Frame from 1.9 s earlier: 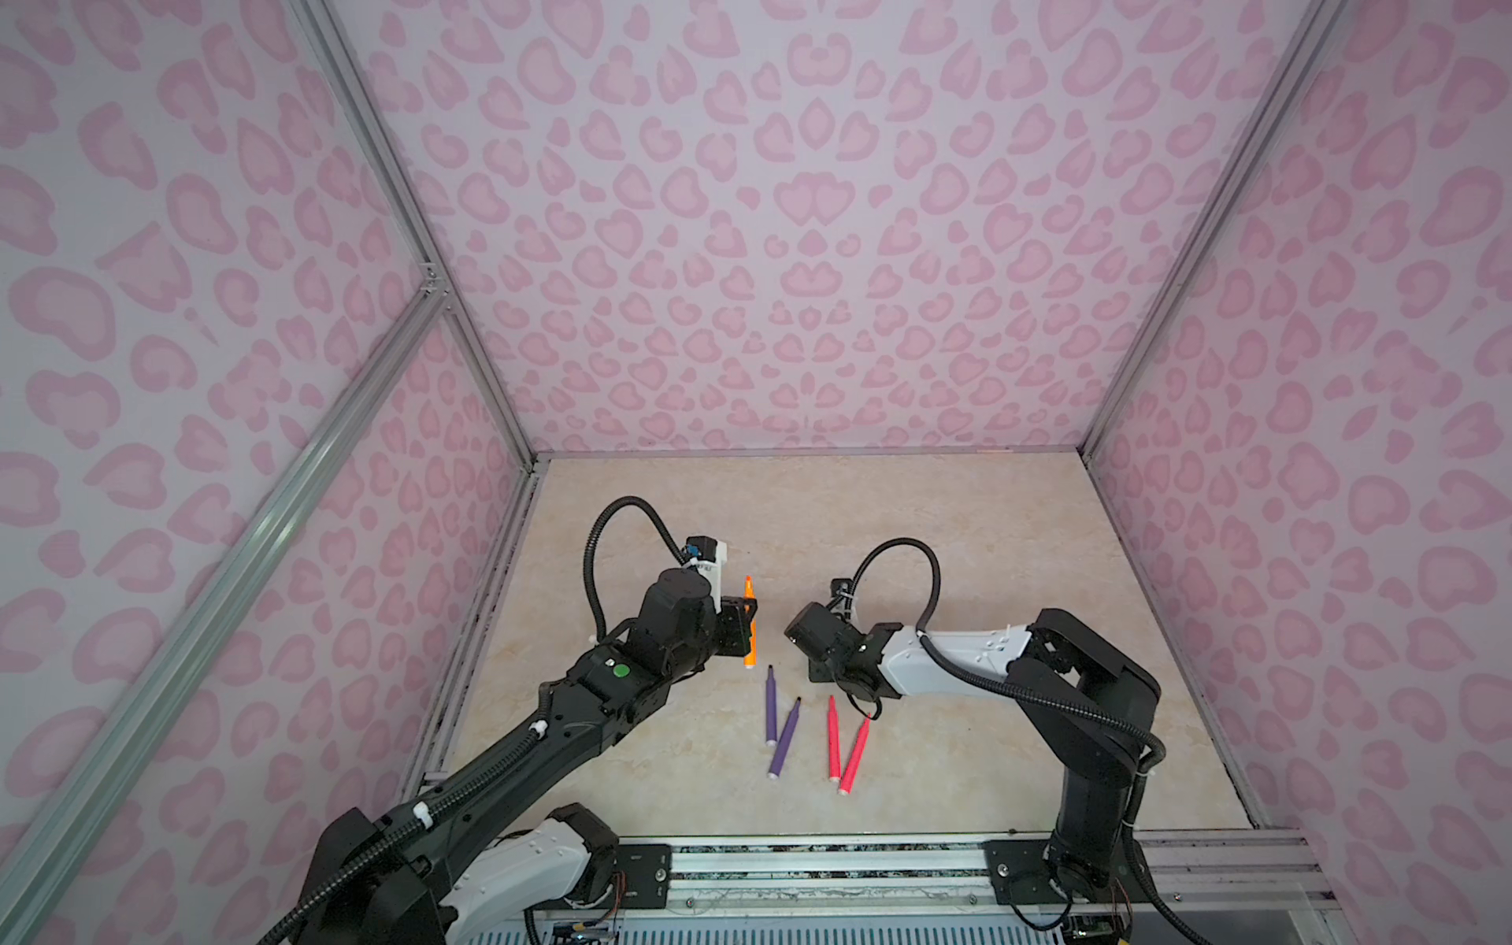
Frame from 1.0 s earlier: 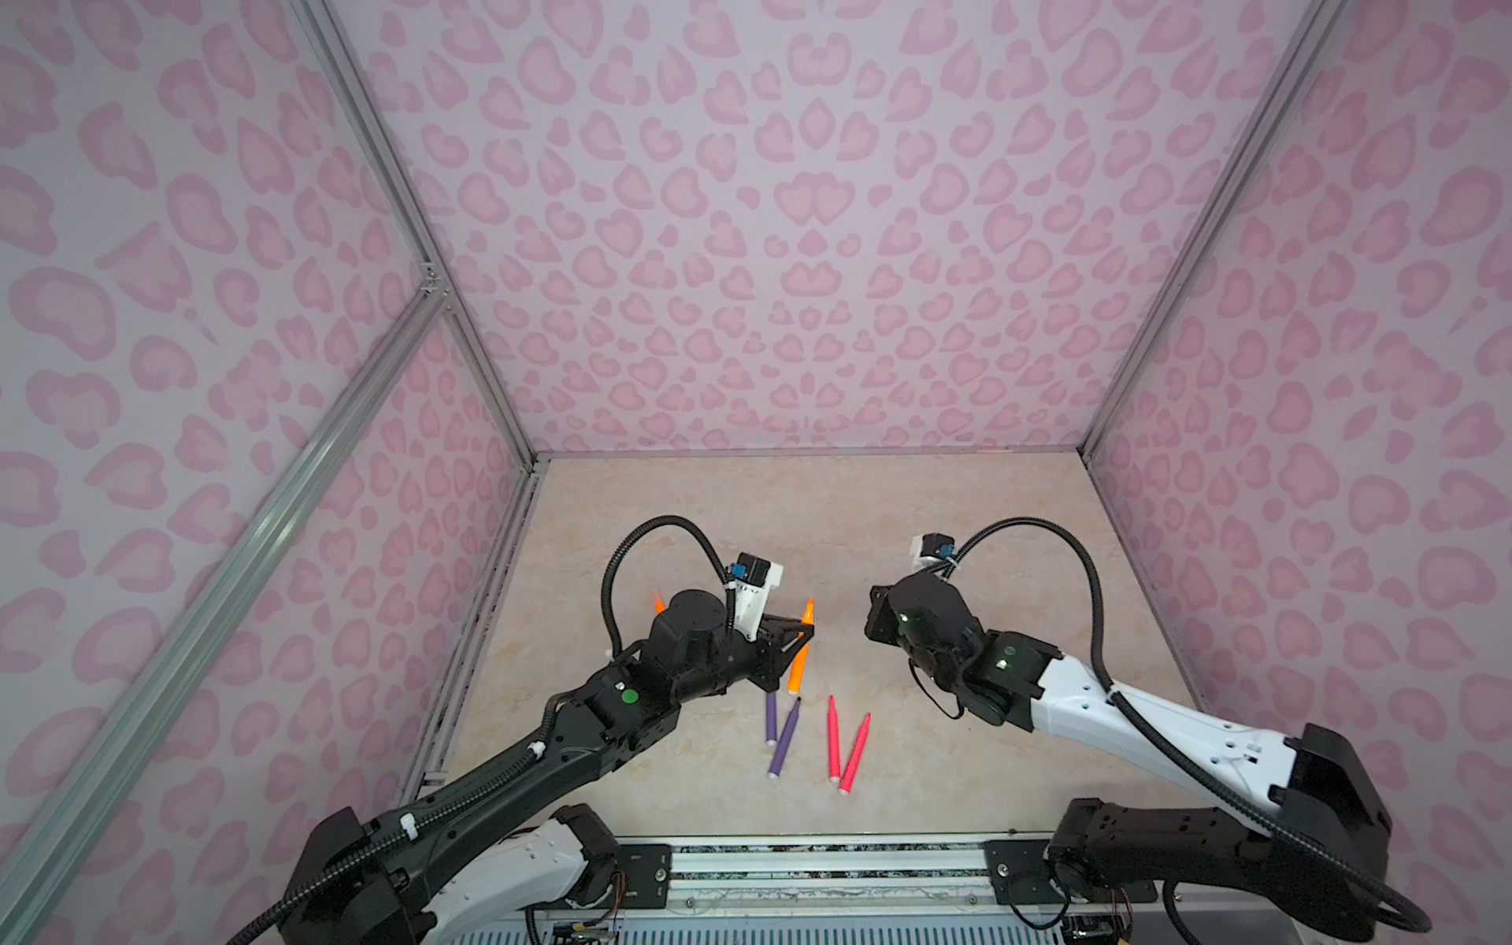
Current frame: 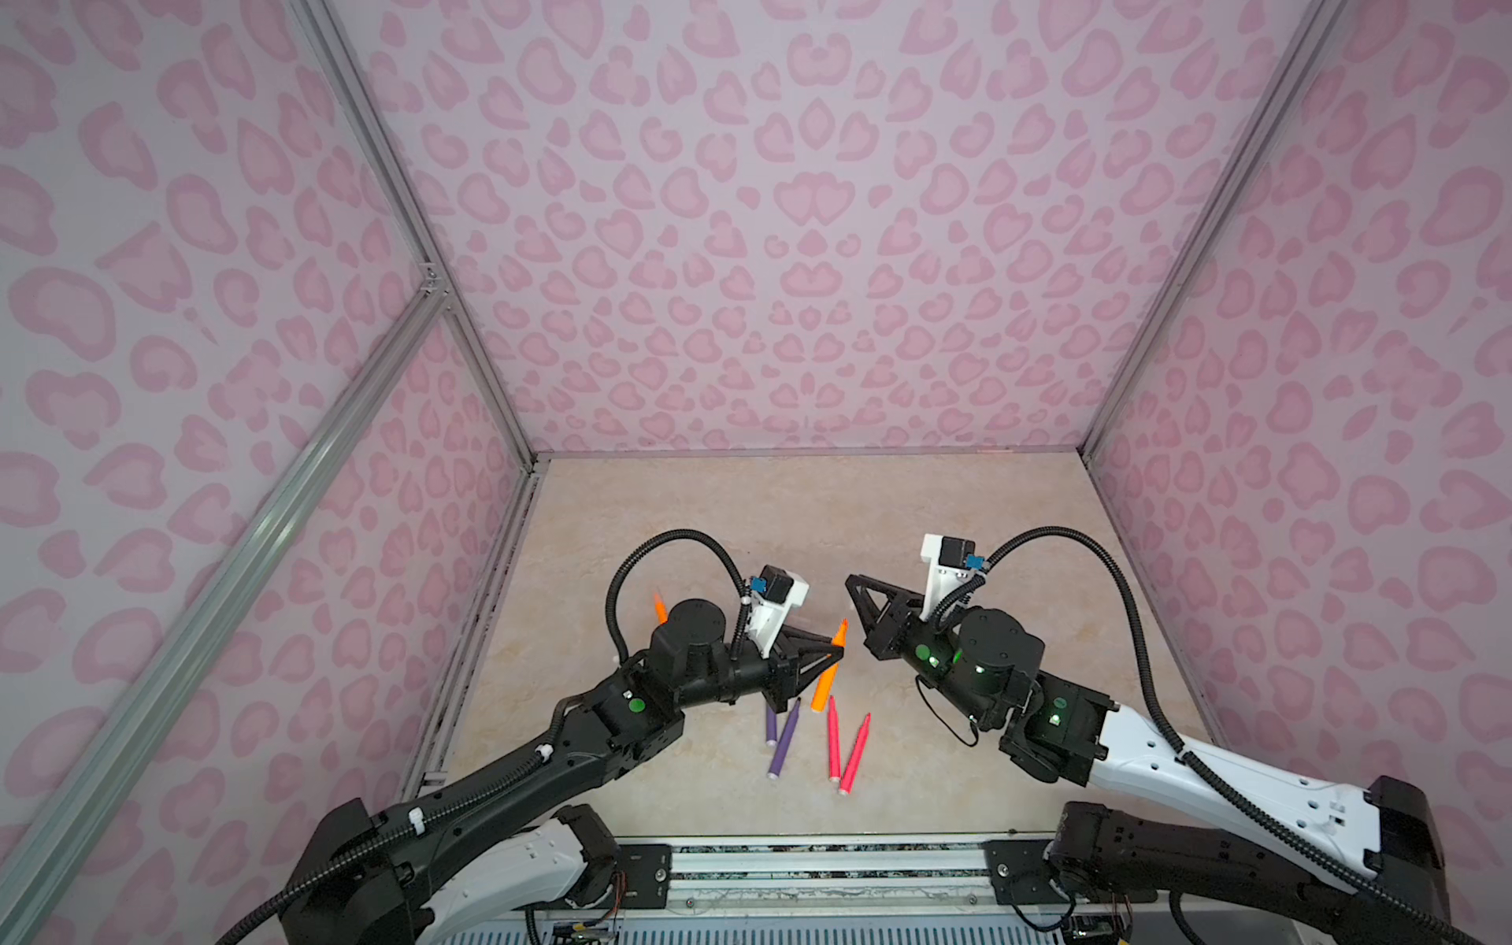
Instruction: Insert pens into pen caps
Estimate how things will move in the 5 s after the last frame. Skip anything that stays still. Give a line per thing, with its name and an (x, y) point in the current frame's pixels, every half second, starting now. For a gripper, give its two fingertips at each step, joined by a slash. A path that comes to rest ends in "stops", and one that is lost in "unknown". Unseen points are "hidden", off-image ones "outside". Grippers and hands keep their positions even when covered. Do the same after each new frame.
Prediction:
orange pen: (829, 664) (829, 664) (828, 662) (825, 663) (826, 662) (829, 661) (827, 661) (825, 667) (822, 673) (817, 660) (776, 641)
translucent orange pen cap: (848, 581) (841, 588) (836, 593) (835, 597) (838, 594) (831, 593) (831, 602) (833, 612) (834, 621) (827, 610) (822, 600)
robot's left gripper: (837, 647)/(843, 653) (836, 645)/(841, 651) (833, 642)/(839, 647) (828, 643)/(834, 647) (832, 639)/(837, 644) (833, 640)/(839, 644) (832, 637)/(837, 642) (830, 641)/(835, 645) (828, 648)/(833, 652) (828, 653)/(833, 657) (796, 610)/(803, 612)
robot's right gripper: (849, 580)/(854, 580) (840, 588)/(844, 588) (836, 592)/(841, 592) (832, 594)/(837, 595) (844, 589)/(849, 589) (828, 587)/(833, 587) (834, 597)/(839, 597) (837, 608)/(841, 607) (831, 618)/(835, 617) (836, 625)/(840, 625) (862, 585)/(900, 590)

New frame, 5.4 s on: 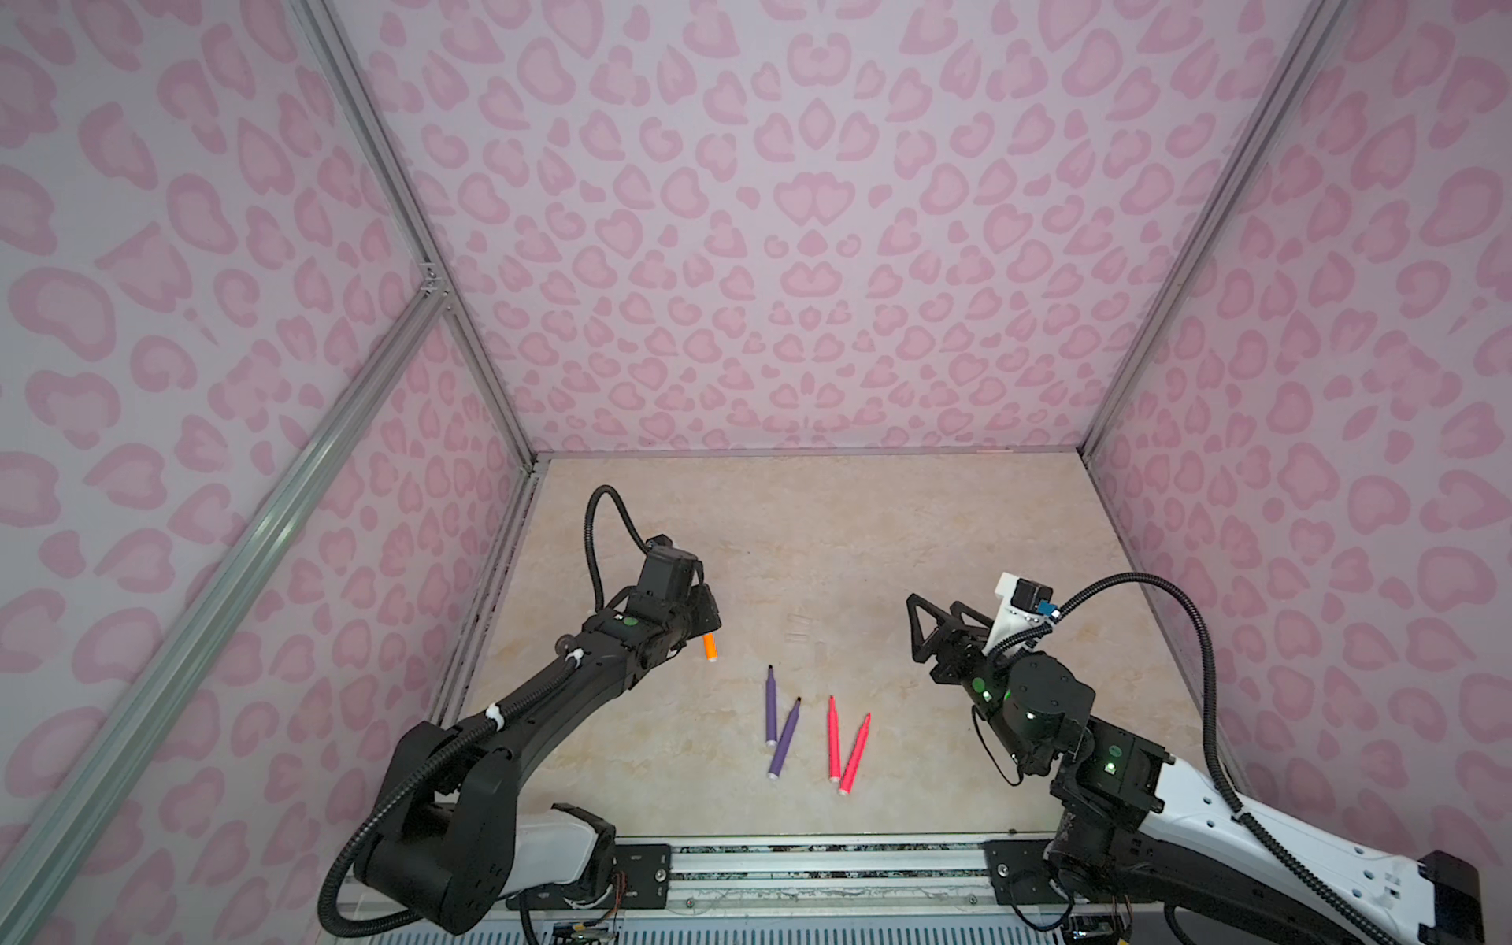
robot's left gripper: (701, 608)/(709, 605) (689, 620)/(697, 618) (682, 629)/(690, 627) (677, 628)/(697, 622) (701, 612)/(728, 608) (739, 668)/(768, 669) (755, 681)/(779, 683) (760, 687)/(782, 689) stops

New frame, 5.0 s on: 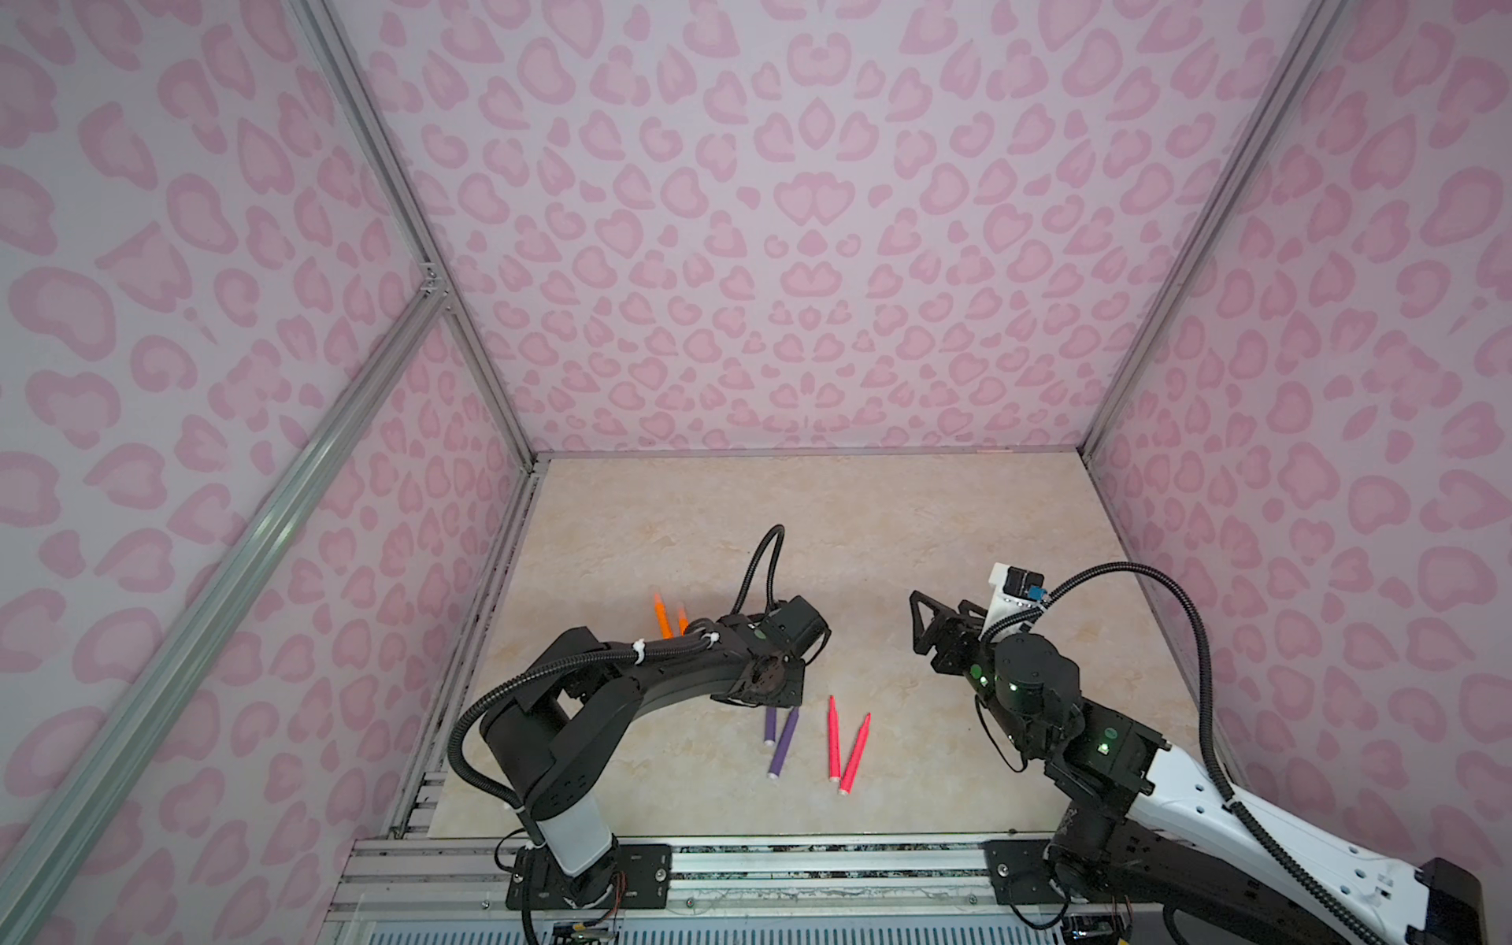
purple pen: (770, 704) (770, 704) (770, 704) (769, 704) (759, 671) (739, 623) stops
robot's left gripper: (768, 689)/(784, 691) (770, 689)/(783, 691) (768, 689)/(784, 691) (769, 691)/(780, 692) (770, 689)/(778, 690) (722, 602)/(730, 601) stops
robot's right gripper: (914, 594)/(959, 603) (915, 594)/(959, 603) (914, 594)/(959, 603) (914, 595)/(959, 604) (913, 596)/(958, 605) (844, 617)/(883, 620) (811, 639)/(844, 638) (806, 644)/(835, 643) stops

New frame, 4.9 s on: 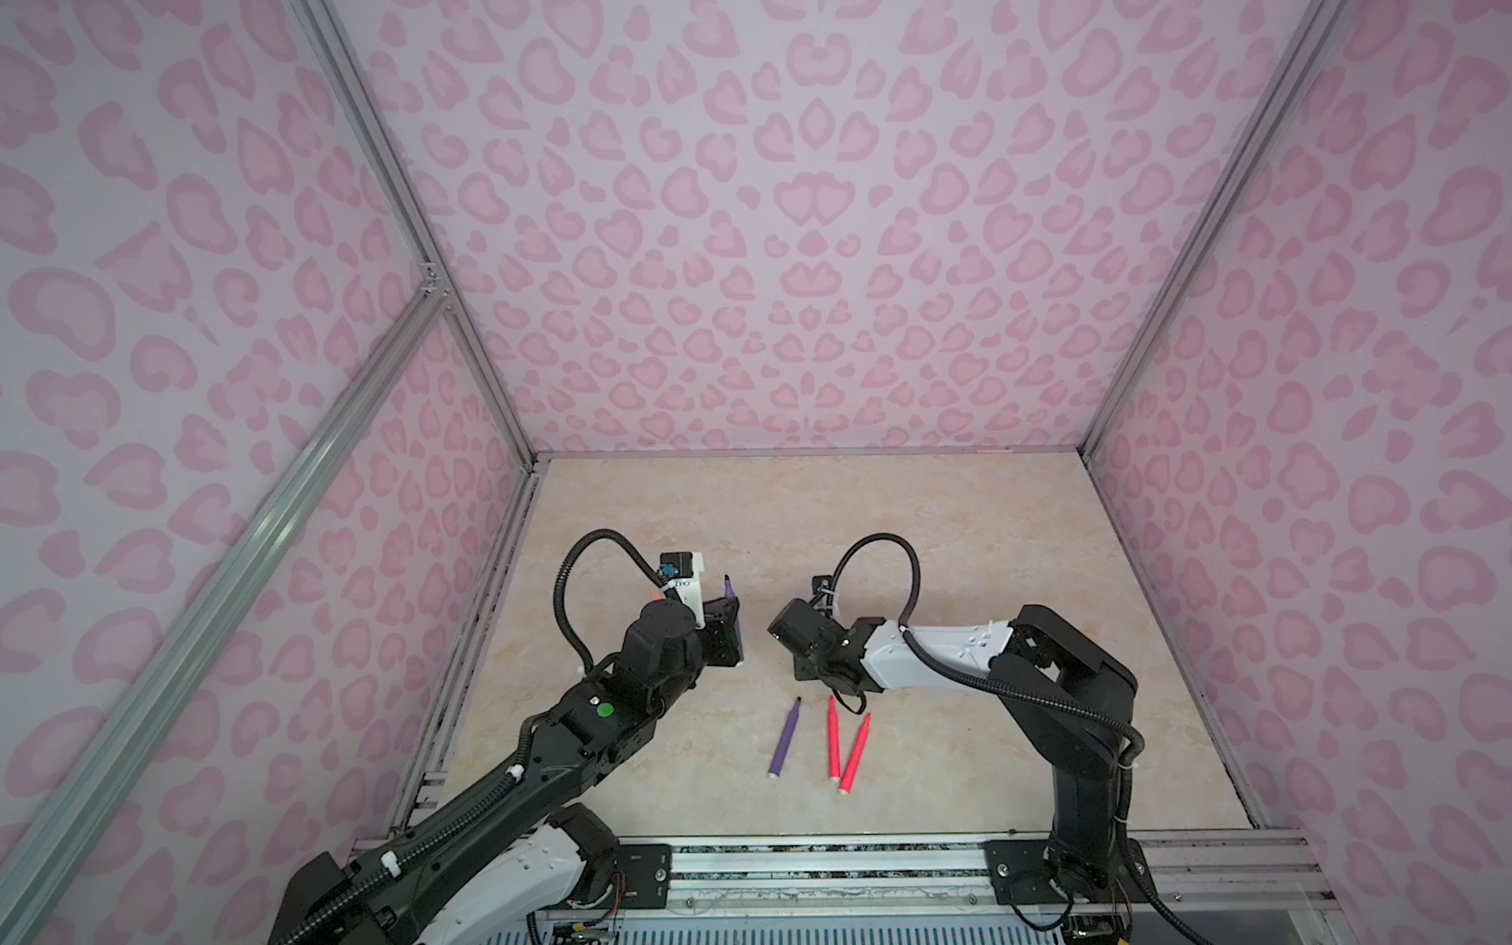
purple pen: (730, 619) (772, 628) (809, 645) (812, 647) (815, 648) (816, 649) (811, 647) (806, 644) (805, 649) (810, 664) (815, 679)
translucent purple pen cap: hidden hidden hidden hidden hidden (825, 584) (818, 587) (810, 589) (808, 597) (814, 613) (819, 630)
robot's left gripper: (729, 601)/(737, 601) (769, 608)/(775, 609) (817, 631)/(823, 634) (827, 633)/(832, 637) (826, 632)/(832, 636) (822, 627)/(828, 631) (818, 628)/(823, 631) (810, 624)/(816, 627) (808, 624)/(814, 627) (813, 633)/(818, 636) (817, 651)/(822, 655)
robot's right gripper: (815, 647)/(825, 647) (836, 622)/(843, 623) (874, 573)/(880, 574) (840, 566)/(846, 567) (828, 574)/(833, 575) (827, 576)/(833, 578) (819, 581)/(825, 582) (810, 585)/(815, 586) (806, 587)/(812, 587) (814, 603)/(819, 602) (816, 627)/(820, 625)

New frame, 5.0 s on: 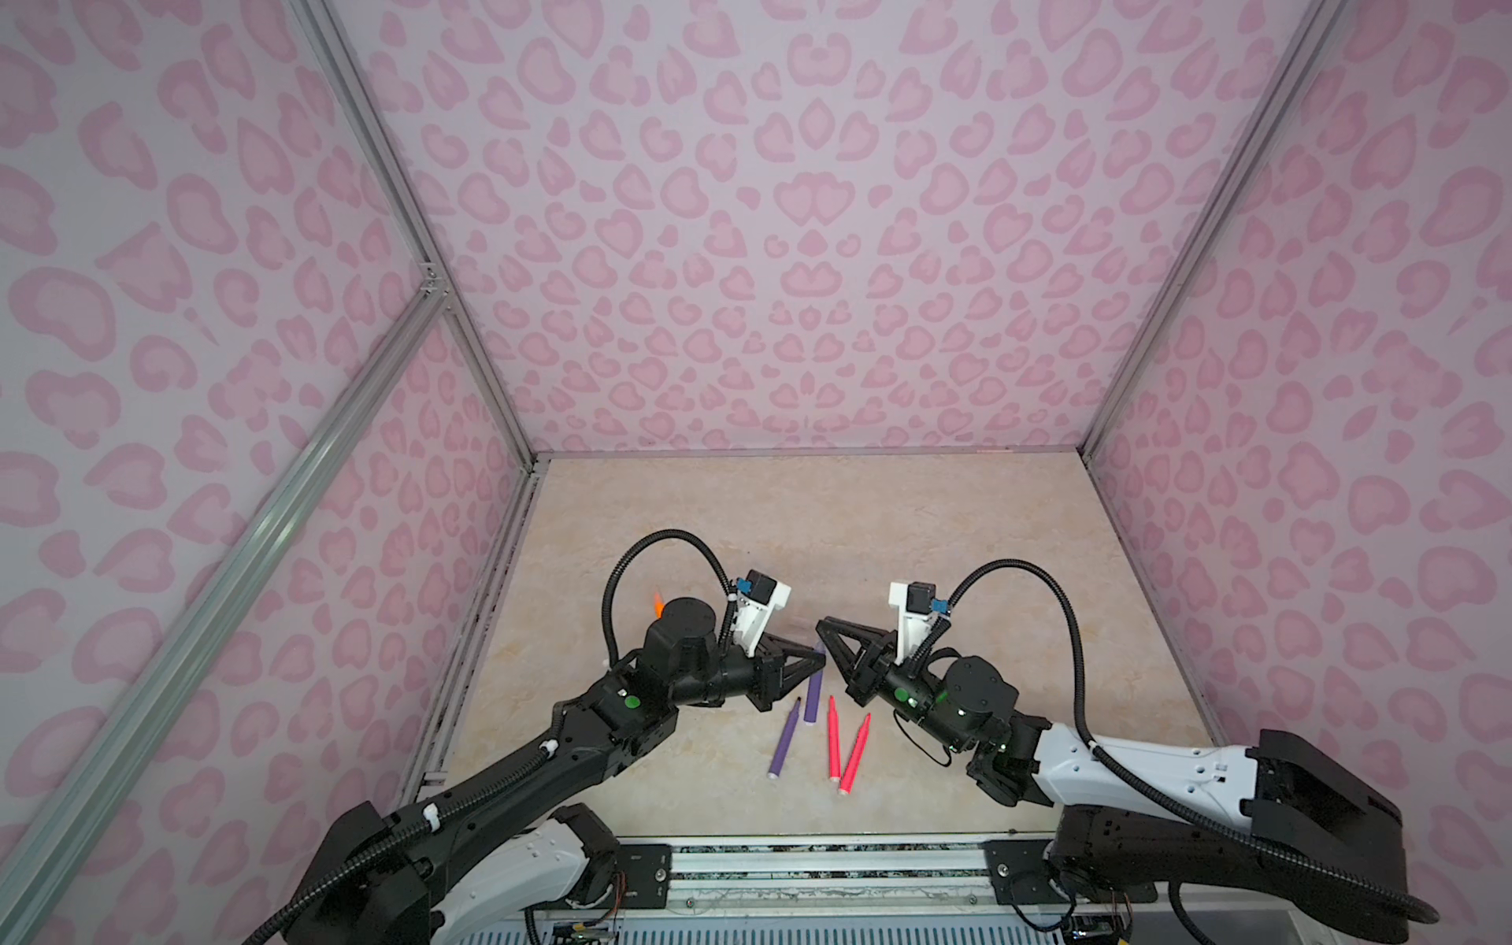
purple pen: (815, 680) (812, 690) (800, 674) (761, 627) (725, 640) (706, 647) (706, 647) hidden hidden hidden (706, 647)
translucent purple pen cap: (820, 631) (826, 643) (808, 628) (768, 581) hidden hidden hidden hidden hidden hidden (699, 617)
robot's left gripper: (818, 652)/(822, 656) (818, 662)/(822, 666) (814, 660)/(818, 664) (742, 603)/(748, 602) (704, 626)/(711, 624) (701, 633)/(708, 631) (695, 633)/(717, 627) (731, 636)/(762, 640) (774, 703)/(800, 719) stops
robot's right gripper: (817, 629)/(820, 627) (825, 643)/(828, 641) (819, 639)/(824, 637) (853, 601)/(884, 599) (893, 610)/(927, 615) (900, 612)/(934, 617) (907, 612)/(940, 618) (919, 605)/(954, 612) (926, 585)/(962, 596) stops

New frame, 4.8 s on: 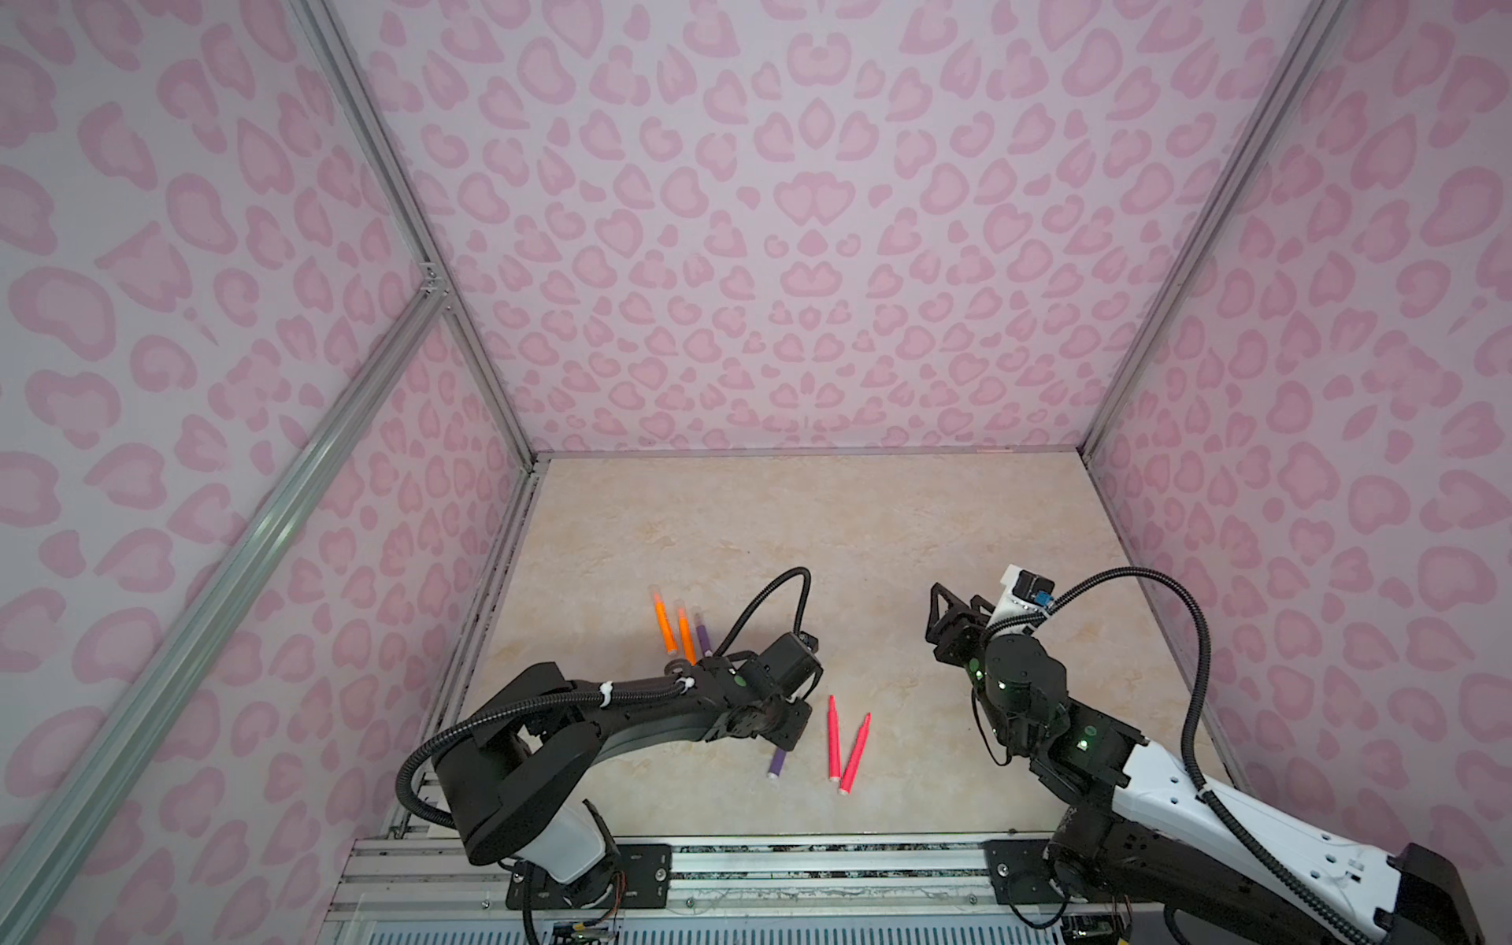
purple pen: (784, 737) (784, 737) (784, 737) (784, 737) (784, 737) (784, 737) (784, 737) (784, 737) (783, 736) (755, 662) (720, 620)
robot's left gripper: (779, 712)/(800, 724) (786, 709)/(800, 719) (780, 710)/(803, 721) (773, 723)/(795, 732) (782, 720)/(796, 726) (784, 720)/(796, 725) (783, 720)/(799, 726) (780, 725)/(795, 731) (783, 727)/(793, 731) (771, 688)/(780, 691) (703, 624)/(712, 623)
robot's right gripper: (935, 587)/(971, 598) (937, 587)/(973, 599) (942, 587)/(978, 599) (946, 589)/(982, 601) (948, 590)/(984, 602) (949, 590)/(985, 602) (948, 591)/(984, 603) (949, 591)/(985, 603) (951, 591)/(987, 603) (922, 590)/(959, 600) (793, 593)/(823, 591)

